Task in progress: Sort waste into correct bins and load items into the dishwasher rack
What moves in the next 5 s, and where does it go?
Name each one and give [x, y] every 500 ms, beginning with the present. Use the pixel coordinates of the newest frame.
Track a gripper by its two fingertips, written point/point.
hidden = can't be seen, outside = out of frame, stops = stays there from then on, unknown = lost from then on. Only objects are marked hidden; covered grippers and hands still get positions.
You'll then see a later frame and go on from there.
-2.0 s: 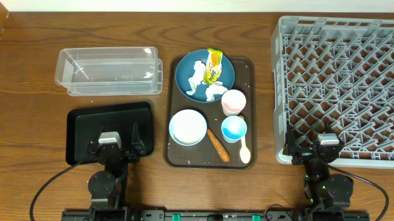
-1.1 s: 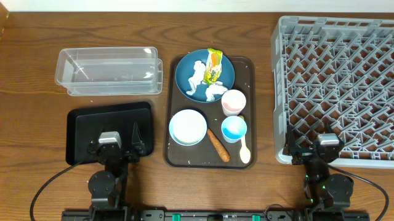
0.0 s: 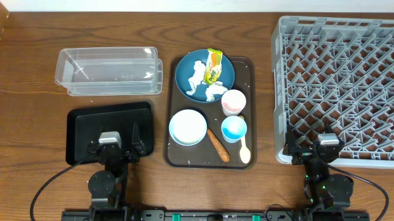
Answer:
robot's left gripper: [104, 127]/[135, 125] [104, 127]/[135, 125] [108, 133]/[137, 128] [114, 125]/[144, 121] [114, 138]/[144, 133] [130, 104]/[159, 102] [170, 68]/[196, 71] [179, 74]/[201, 77] [188, 80]/[202, 82] [192, 82]/[194, 82] [167, 56]/[170, 56]
robot's right gripper: [290, 125]/[324, 125] [290, 125]/[324, 125] [292, 128]/[325, 129] [296, 119]/[331, 121] [293, 117]/[328, 120] stops

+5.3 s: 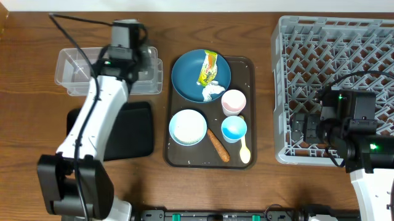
yellow snack wrapper: [208, 68] [208, 68] [208, 68] [208, 68] [209, 68] [209, 69] [189, 46] [140, 41] [133, 52] [138, 65] [140, 70]
robot's left gripper: [129, 56]/[133, 55] [124, 53]/[143, 51] [176, 57]/[195, 60] [189, 74]/[205, 77] [198, 78]/[206, 80] [202, 80]/[202, 80] [181, 64]/[181, 64] [124, 59]/[125, 59] [122, 65]/[135, 63] [179, 70]/[195, 73] [199, 83]/[215, 87]

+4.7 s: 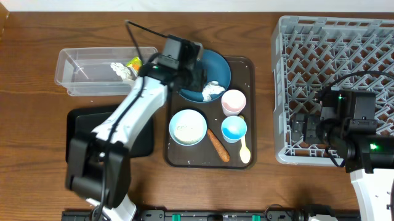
small crumpled white napkin: [213, 91] [213, 89] [205, 83] [164, 56] hidden hidden hidden hidden [132, 74] stops
pink cup: [233, 103] [233, 103] [233, 103] [233, 103] [233, 103] [233, 103] [233, 103] [233, 104] [232, 105] [228, 94] [225, 80]
robot's left gripper: [191, 76]/[207, 80] [201, 87]/[216, 92] [207, 92]/[207, 92] [160, 57]/[161, 57] [124, 63]/[129, 63] [128, 60]/[142, 59] [192, 80]/[205, 83] [214, 98]/[226, 103] [221, 103]/[225, 105] [219, 90]/[219, 90] [212, 76]/[213, 76]
robot's right gripper: [291, 118]/[325, 121] [291, 118]/[325, 121] [291, 118]/[325, 121] [291, 119]/[325, 121] [291, 119]/[325, 122] [291, 119]/[325, 122] [291, 119]/[325, 122] [291, 119]/[325, 122] [291, 119]/[325, 122] [291, 119]/[325, 122] [271, 108]/[298, 104]

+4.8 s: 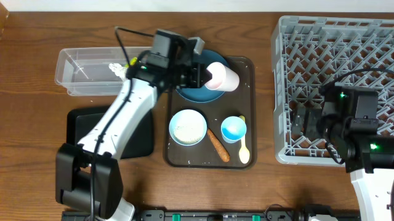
pink cup: [222, 77] [230, 83] [241, 85] [251, 88] [252, 86] [252, 86] [255, 89] [265, 91] [316, 86] [378, 109] [390, 121]
robot's left gripper: [211, 76]/[211, 76] [220, 82]/[221, 82] [231, 85]/[231, 85] [242, 88]/[242, 88] [243, 86]/[243, 86] [243, 86]/[243, 86] [240, 88]/[245, 86] [195, 100]/[207, 99] [153, 101]/[167, 100] stops
robot's right gripper: [292, 109]/[325, 114] [253, 113]/[265, 99] [252, 103]/[263, 82] [253, 97]/[262, 77] [252, 98]/[259, 78] [253, 95]/[259, 80] [253, 96]/[259, 83] [259, 98]/[270, 94] [314, 88]/[334, 91] [381, 106]/outside [393, 114]/outside

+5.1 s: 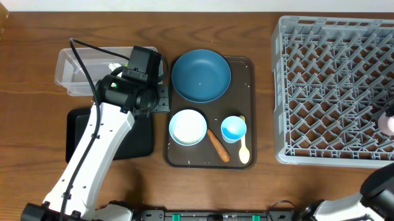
light blue cup: [234, 129] [234, 129] [234, 129] [232, 128] [228, 125] [223, 123] [216, 81] [226, 77] [228, 80] [227, 82] [269, 86]
robot's left gripper: [150, 101]/[165, 100] [150, 101]/[165, 100] [152, 100]/[170, 100] [186, 111]/[203, 113] [215, 124]/[230, 130] [214, 121]/[214, 121] [201, 74]/[201, 74] [219, 80]/[219, 80] [220, 82]/[221, 81] [220, 82]/[221, 81] [175, 103]/[186, 101]
robot's right gripper: [393, 117]/outside [382, 107]/outside [376, 90]/outside [305, 90]/[335, 100] [286, 107]/[316, 112] [287, 107]/[317, 112] [264, 93]/[284, 91] [236, 92]/[241, 74] [231, 91]/[232, 74] [231, 89]/[231, 77] [242, 104]/[253, 98]

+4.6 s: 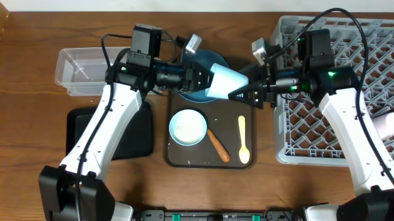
light blue cup: [227, 82] [279, 87] [332, 91] [364, 97] [366, 104] [367, 109] stops
dark blue plate: [201, 76] [201, 76] [201, 76] [201, 76] [201, 76] [201, 76] [201, 76] [201, 76] [201, 76] [208, 71] [225, 60]
robot's left gripper: [217, 83]/[221, 82] [166, 103]/[178, 102] [149, 101]/[162, 100] [149, 102]/[162, 101] [149, 102]/[162, 101] [149, 102]/[162, 101] [147, 104]/[162, 102] [146, 110]/[162, 109] stops
robot's right gripper: [230, 90]/[231, 78] [251, 102]/[263, 98] [329, 84]/[350, 88] [359, 98]/[379, 106] [370, 105]/[388, 115] [357, 101]/[382, 117] [333, 77]/[355, 90] [238, 59]/[260, 56] [217, 63]/[238, 61] [225, 78]/[231, 78] [240, 81]/[240, 81]

